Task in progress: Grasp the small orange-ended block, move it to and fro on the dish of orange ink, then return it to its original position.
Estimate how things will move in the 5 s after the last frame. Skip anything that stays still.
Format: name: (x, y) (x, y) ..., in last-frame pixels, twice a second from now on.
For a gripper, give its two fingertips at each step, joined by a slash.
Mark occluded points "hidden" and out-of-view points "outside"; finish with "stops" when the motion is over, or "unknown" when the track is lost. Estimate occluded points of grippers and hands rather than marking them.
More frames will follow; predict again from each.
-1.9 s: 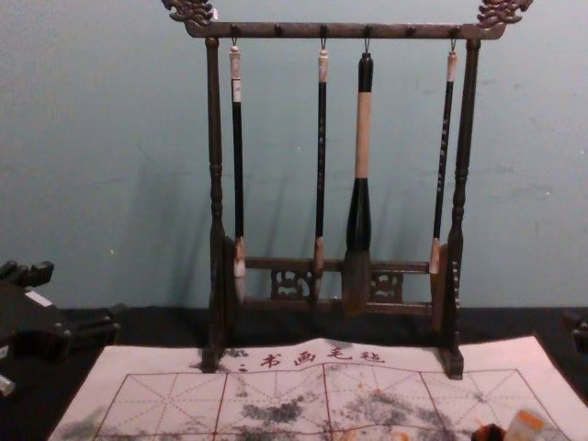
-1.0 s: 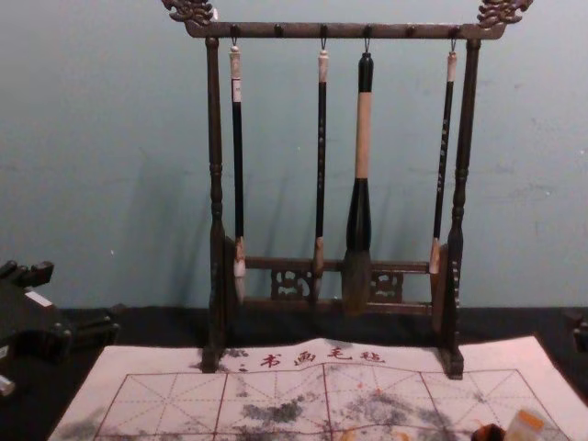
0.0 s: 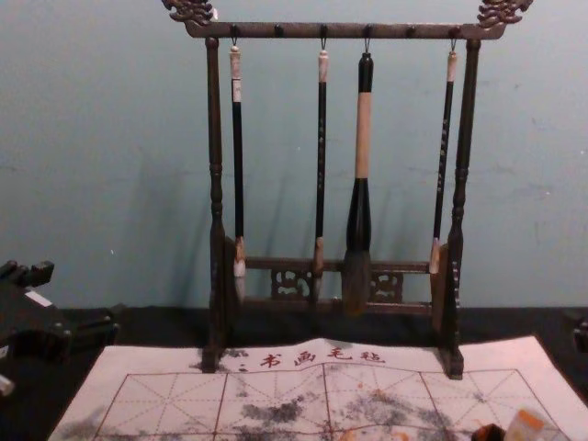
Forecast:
robot's right gripper: (572, 316)/outside (574, 305)/outside outside (573, 374)/outside (544, 431)/(584, 371) outside/(559, 388) outside/(549, 389) outside/(546, 392) outside/(546, 392) (509, 439)/(541, 397) (521, 425)/(534, 409)

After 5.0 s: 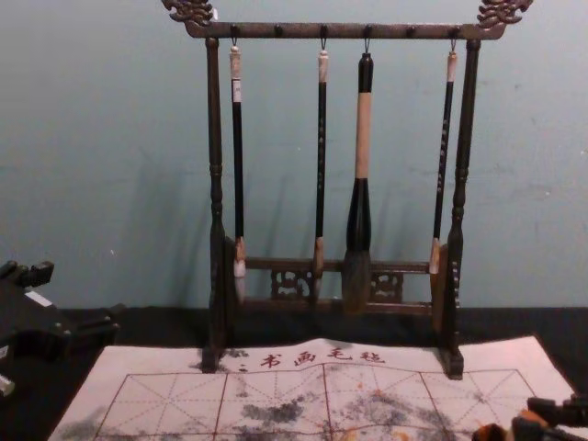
orange ink stick: (520, 436) (523, 436) (524, 435) (519, 427) (519, 378) (464, 379) (419, 404) (387, 427) (361, 438) (344, 439) (349, 439)
robot's right gripper: (521, 425)/(534, 409) (529, 421)/(533, 414) (528, 420)/(532, 413) (525, 409)/(529, 403) (530, 350)/(535, 344) (472, 337)/(477, 330) (420, 384)/(424, 375) (388, 419)/(392, 409) (359, 439)/(362, 430) outside (344, 430)/(348, 420)

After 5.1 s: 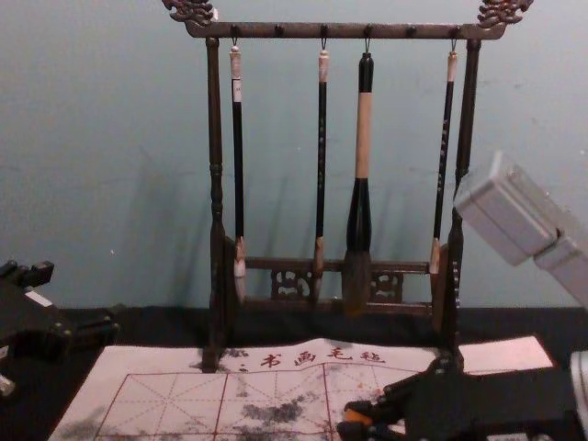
orange ink stick: (351, 438) (362, 439) (373, 439) hidden (343, 438) (378, 438) (374, 439) (360, 439) (352, 439) (368, 439) hidden
robot's right gripper: (348, 427)/(352, 418) (380, 432)/(384, 422) outside outside (340, 432)/(344, 422) (374, 427)/(378, 417) outside/(394, 437) outside outside/(351, 435) (362, 434)/(365, 424) outside

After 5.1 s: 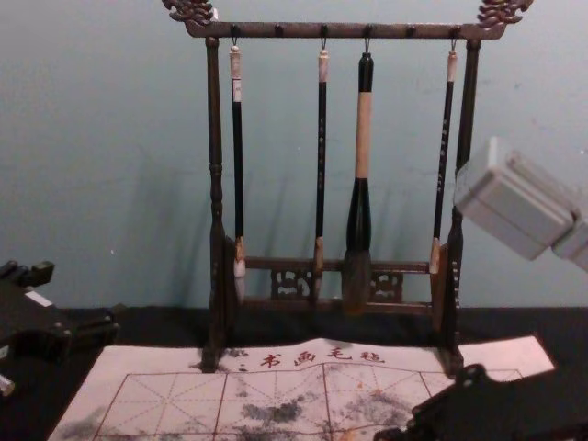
orange ink stick: hidden hidden (352, 439) (373, 439) (398, 421) (423, 399) (448, 377) (516, 373) (525, 396) (520, 412) (514, 423)
robot's right gripper: outside outside (346, 439)/(349, 428) (369, 432)/(372, 422) outside/(371, 431) (376, 414)/(379, 403) (455, 349)/(459, 341) (521, 349)/(524, 341) (529, 373)/(533, 365) (523, 386)/(527, 378) (516, 408)/(520, 400)

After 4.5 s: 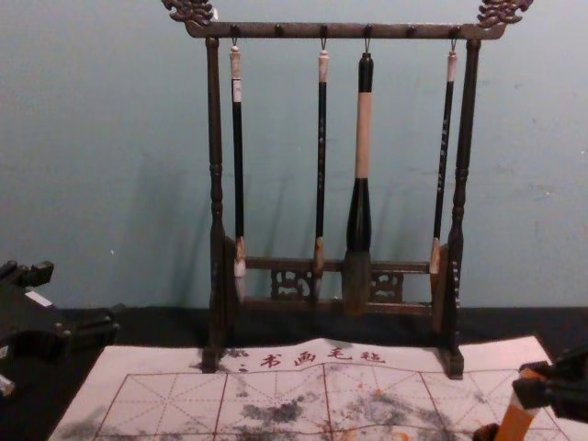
orange ink stick: (520, 412) (514, 423) (508, 434) (510, 435) (512, 437) stops
robot's right gripper: (523, 386)/(527, 378) (516, 408)/(520, 400) (509, 421)/(513, 413) (509, 420)/(513, 412) (506, 423)/(513, 409) (495, 439)/(516, 395) outside/(523, 385) (482, 352)/(530, 298) (567, 327)/outside (583, 363)/outside (582, 362)/outside

